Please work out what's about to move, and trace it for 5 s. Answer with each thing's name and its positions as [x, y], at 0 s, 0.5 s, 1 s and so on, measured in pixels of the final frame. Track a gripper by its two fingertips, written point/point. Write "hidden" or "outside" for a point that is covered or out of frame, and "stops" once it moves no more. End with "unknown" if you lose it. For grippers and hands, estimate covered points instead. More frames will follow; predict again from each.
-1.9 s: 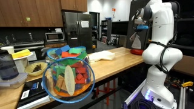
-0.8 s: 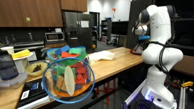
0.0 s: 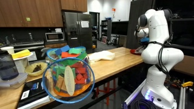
grey cloth: [140, 50] [139, 50] [139, 50] [139, 50] [140, 51] [140, 51] [140, 51] [141, 49] [141, 48] [142, 45] [142, 45]
gripper: [144, 47]/[144, 47] [146, 45]/[145, 45] [138, 46]/[138, 46] [136, 49]/[136, 49] [143, 54]/[142, 54] [145, 53]/[145, 53] [142, 48]/[142, 48] [141, 46]/[141, 46] [143, 44]/[143, 44] [145, 38]/[144, 38] [145, 36]/[145, 36]

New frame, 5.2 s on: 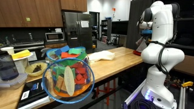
grey cloth: [142, 45] [140, 49] [139, 51] [139, 51] stops
gripper: [144, 38]/[144, 38] [141, 44]/[141, 44] [141, 50]/[141, 50] [143, 52]/[140, 52] [144, 48]/[138, 48] [138, 42]/[133, 42] [127, 40]/[122, 40] [118, 39]/[113, 40] [110, 42]/[106, 43] [109, 46]/[105, 47] [109, 46]/[105, 47]

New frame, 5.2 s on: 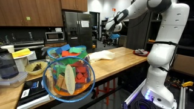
cream canvas tote bag: [101, 56] [101, 56] [101, 56] [101, 56] [101, 56] [101, 56] [101, 56] [99, 56] [97, 55] [95, 55] [93, 55]
gripper: [109, 46]/[105, 47] [110, 45]/[106, 46] [112, 44]/[108, 45] [114, 47]/[110, 48] [113, 50]/[109, 51] [113, 53]/[108, 54] [113, 55]/[108, 56] [110, 54]/[108, 55] [108, 50]/[108, 50] [104, 50]/[104, 50] [98, 52]/[98, 52]

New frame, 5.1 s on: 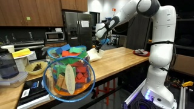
cream canvas tote bag: [92, 55] [98, 55] [100, 51] [101, 49] [98, 54] [96, 58] [97, 58] [97, 57] [95, 58] [93, 59] [93, 59]
gripper: [98, 52]/[98, 52] [105, 50]/[105, 50] [109, 42]/[109, 42] [106, 40]/[106, 41] [104, 47]/[104, 47] [102, 52]/[102, 52] [104, 51]/[104, 51] [103, 49]/[103, 49] [98, 50]/[98, 50] [94, 51]/[94, 51] [95, 52]/[94, 53]

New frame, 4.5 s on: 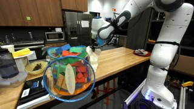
cream canvas tote bag: [92, 59] [93, 59] [99, 59] [102, 58] [102, 55] [100, 55] [99, 57] [100, 57] [101, 55] [99, 53] [95, 53]
gripper: [94, 51]/[94, 51] [95, 53]/[95, 53] [104, 55]/[104, 55] [113, 51]/[112, 51] [111, 46]/[111, 46] [105, 48]/[104, 48] [102, 51]/[102, 51] [109, 50]/[109, 50] [110, 48]/[110, 48] [106, 45]/[105, 45] [100, 44]/[99, 44]

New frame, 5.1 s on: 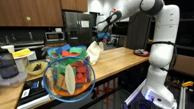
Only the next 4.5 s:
cream canvas tote bag: [94, 53] [96, 56] [102, 56] [109, 54] [109, 53] [102, 53] [99, 56] [103, 58] [113, 57] [117, 55]
gripper: [99, 45]/[98, 45] [101, 48]/[100, 48] [111, 50]/[110, 50] [118, 49]/[118, 49] [118, 47]/[117, 47] [109, 46]/[109, 46] [102, 52]/[102, 52] [112, 58]/[112, 59] [127, 57]/[127, 57] [124, 50]/[123, 50]

